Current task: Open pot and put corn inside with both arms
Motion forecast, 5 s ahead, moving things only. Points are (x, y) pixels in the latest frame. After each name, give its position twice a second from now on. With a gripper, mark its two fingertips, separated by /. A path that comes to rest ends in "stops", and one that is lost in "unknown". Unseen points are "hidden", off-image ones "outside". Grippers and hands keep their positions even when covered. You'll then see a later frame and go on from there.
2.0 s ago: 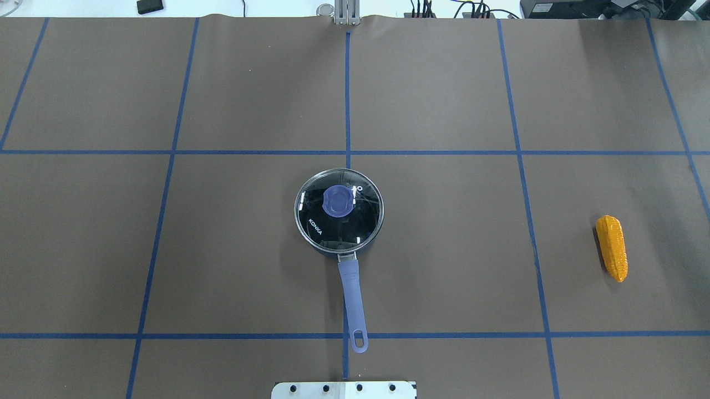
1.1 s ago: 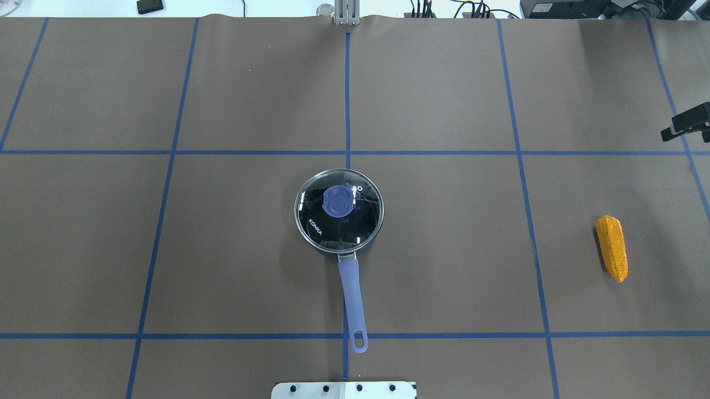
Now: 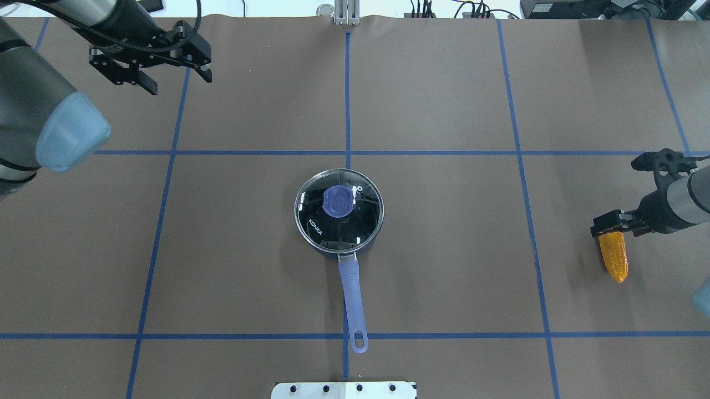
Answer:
glass lid with blue knob: (339, 209) (339, 209) (339, 209) (339, 209) (339, 209) (339, 209) (339, 209) (340, 210) (341, 211) (342, 211) (318, 198)
yellow corn cob: (611, 248) (610, 248) (611, 242) (611, 234) (601, 193) (592, 151) (593, 145) stops
robot's left gripper: (157, 89)/(207, 78) (198, 85)/(248, 73) (214, 82)/(264, 70) (263, 103)/(312, 92) (300, 152)/(349, 143) (311, 177)/(357, 171) (314, 189)/(360, 185) (319, 198)/(363, 195) (327, 201)/(356, 199) (327, 200)/(357, 200) (283, 177)/(315, 178)
robot's right gripper: (592, 232)/(630, 232) (588, 250)/(623, 247) (594, 252)/(609, 251) (600, 236)/(615, 236) (586, 181)/(602, 181) (580, 153)/(596, 153) (581, 150)/(598, 150) (583, 149)/(599, 149) (584, 149)/(600, 149) (585, 149)/(601, 149) (575, 142)/(592, 142)

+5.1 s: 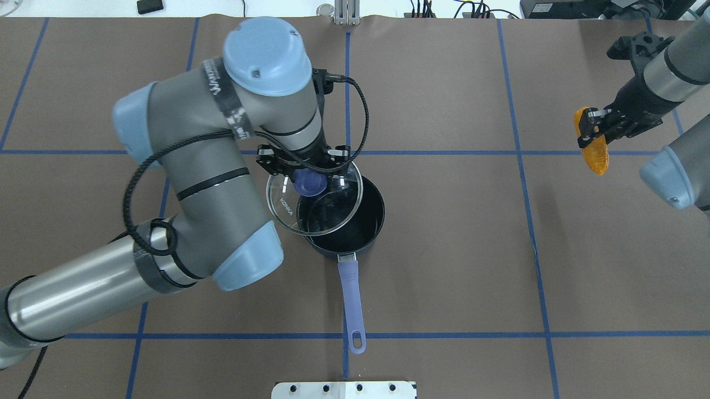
glass lid with blue knob: (314, 195) (188, 188) (111, 187) (81, 188) (75, 189) (75, 189) (75, 190) (77, 190) (78, 191) (82, 197) (81, 199)
yellow corn cob: (591, 141) (541, 124) (467, 136) (405, 168) (375, 188) (354, 205) (349, 220) stops
robot's left gripper: (262, 175)/(293, 177) (144, 172)/(174, 181) (79, 173)/(105, 184) (60, 173)/(83, 184) (57, 176)/(79, 187) (58, 175)/(80, 187) (59, 175)/(81, 186) (60, 175)/(81, 187) (62, 177)/(83, 188) (66, 182)/(87, 192) (66, 187)/(86, 198)
robot's right gripper: (569, 137)/(585, 137) (507, 123)/(524, 126) (437, 139)/(454, 143) (392, 164)/(410, 168) (366, 178)/(383, 182) (346, 195)/(364, 199) (342, 214)/(359, 217) (337, 205)/(366, 209) (338, 179)/(381, 185) (343, 172)/(387, 178) (349, 169)/(393, 175)

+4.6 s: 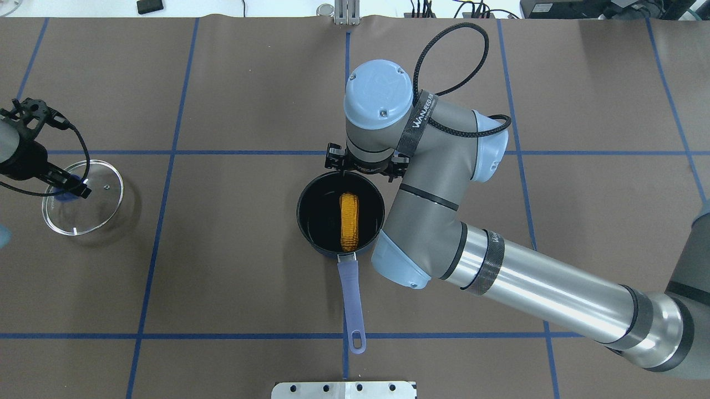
robot's left gripper: (67, 183)/(87, 193) (66, 188)/(86, 198) (65, 188)/(86, 198) (65, 188)/(86, 198) (66, 187)/(86, 198) (64, 186)/(87, 198) (61, 179)/(92, 194) (5, 121)/(35, 137) outside outside outside
robot's right gripper: (344, 172)/(388, 177) (349, 169)/(393, 174) (351, 167)/(395, 172) (351, 166)/(395, 171) (352, 166)/(396, 171) (354, 167)/(397, 172) (372, 143)/(416, 148) (487, 83)/(531, 84) (608, 71)/(651, 67) (675, 80)/outside (706, 99)/outside

